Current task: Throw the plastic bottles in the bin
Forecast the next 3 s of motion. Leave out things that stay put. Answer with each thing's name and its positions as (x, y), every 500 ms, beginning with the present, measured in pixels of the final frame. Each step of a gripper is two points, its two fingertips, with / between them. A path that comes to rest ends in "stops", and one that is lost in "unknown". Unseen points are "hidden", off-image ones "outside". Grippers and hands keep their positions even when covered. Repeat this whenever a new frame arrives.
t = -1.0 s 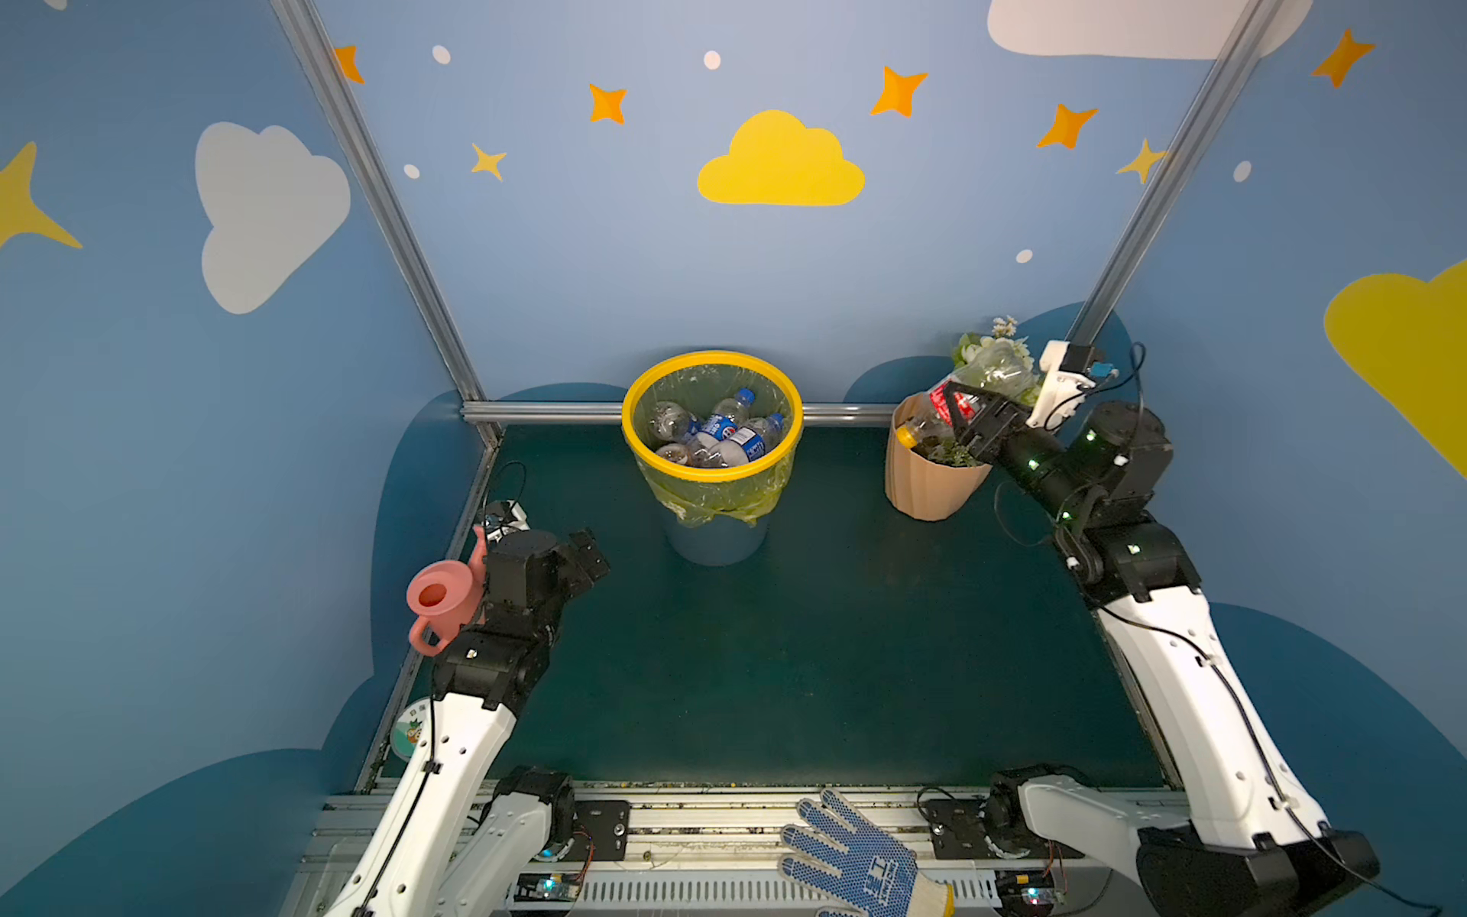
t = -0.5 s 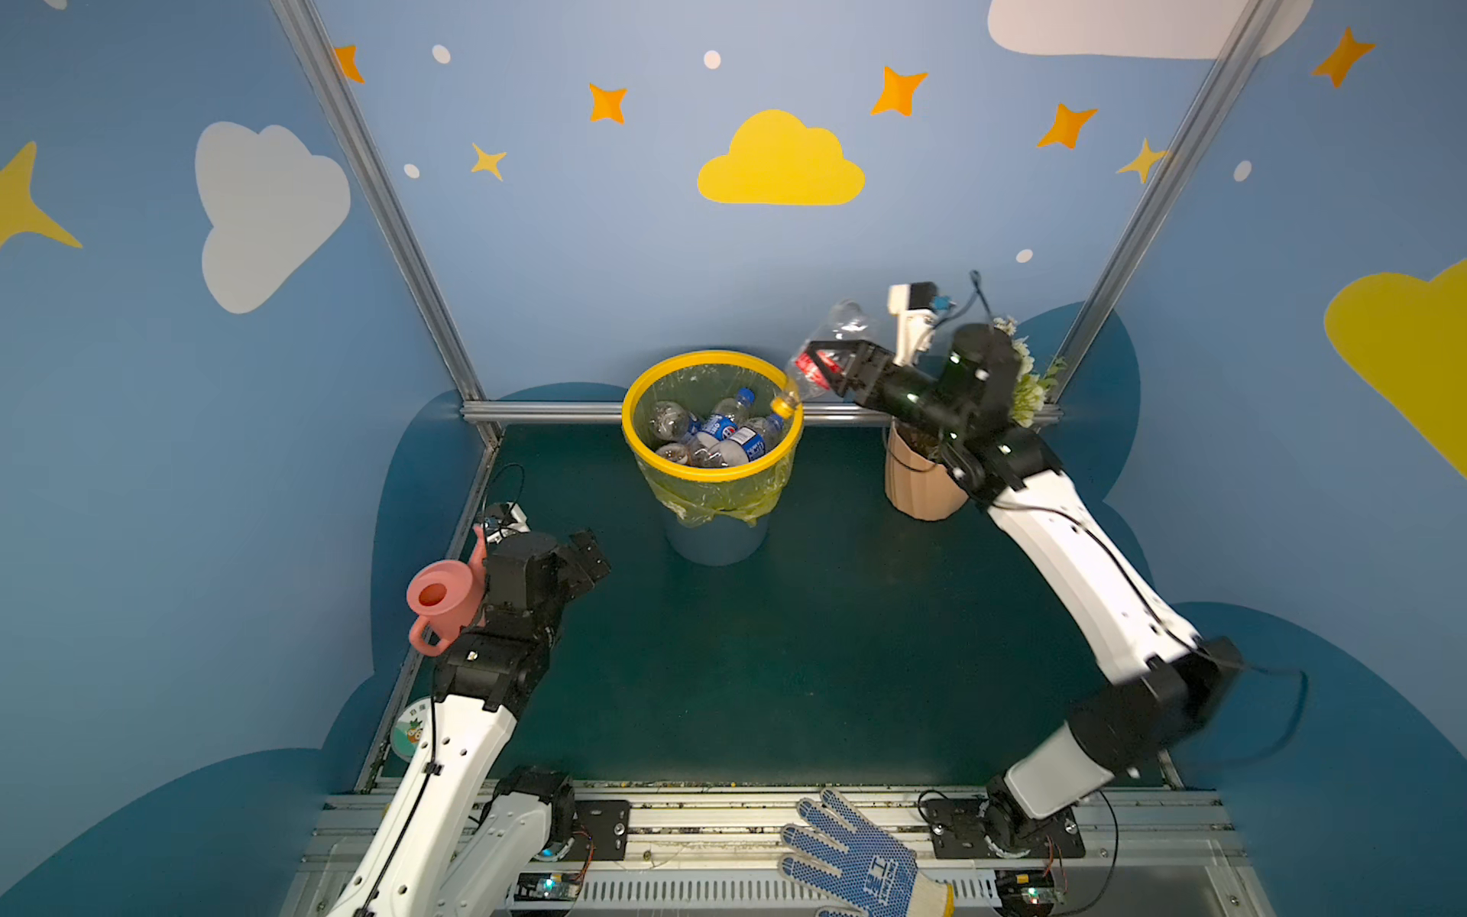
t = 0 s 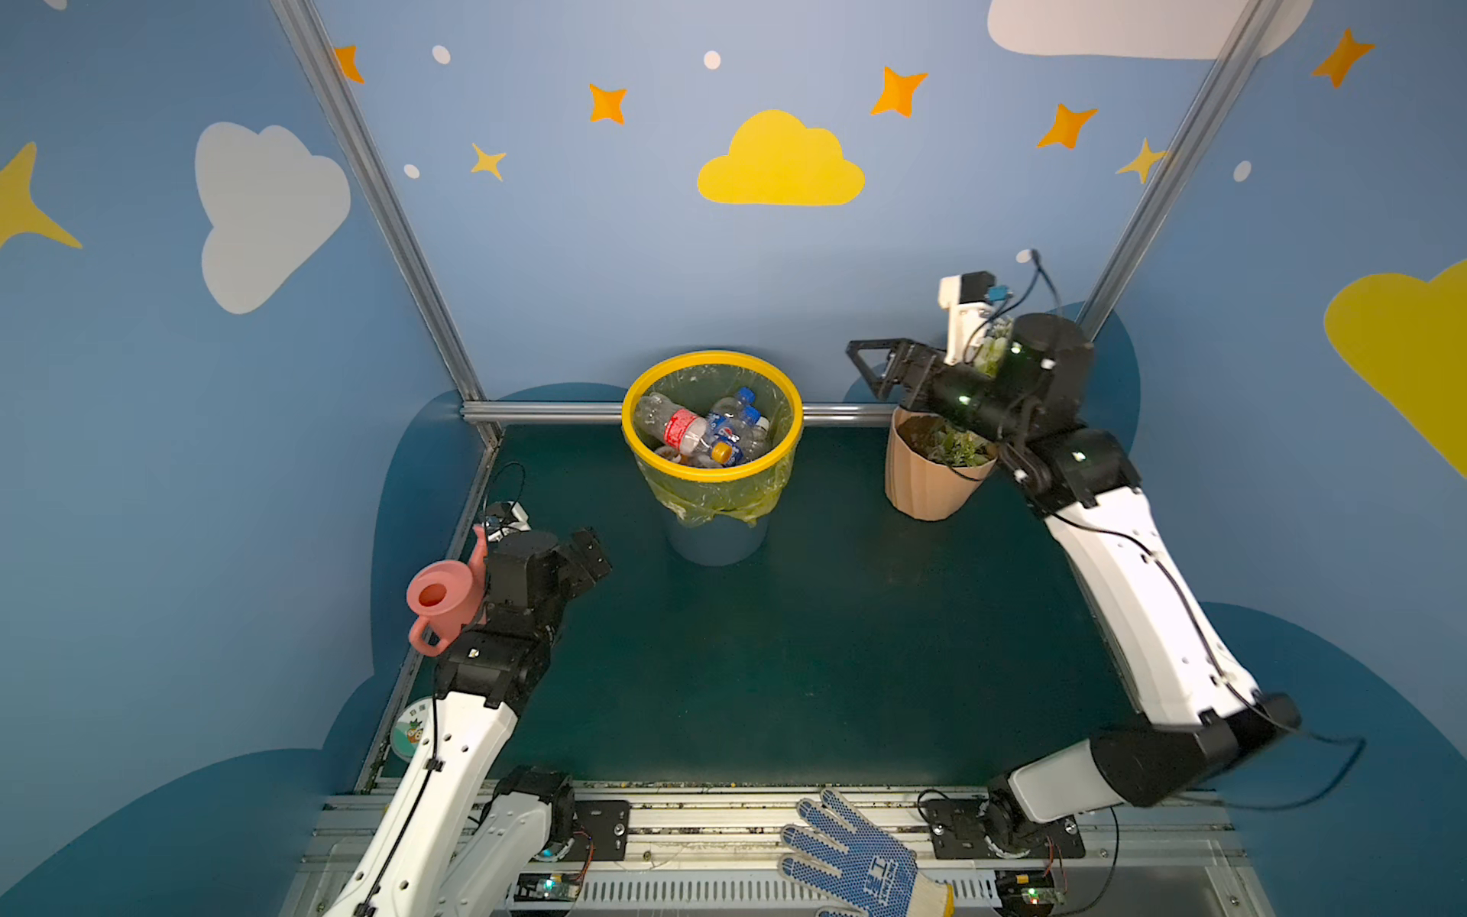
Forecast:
left gripper: (591, 530)/(610, 569) (584, 539)/(602, 572) (586, 565)/(596, 594) (590, 563)/(600, 593) (593, 558)/(604, 590) stops
right gripper: (848, 346)/(878, 394) (894, 436)/(908, 484) (927, 542)/(928, 578) (924, 555)/(925, 589) stops

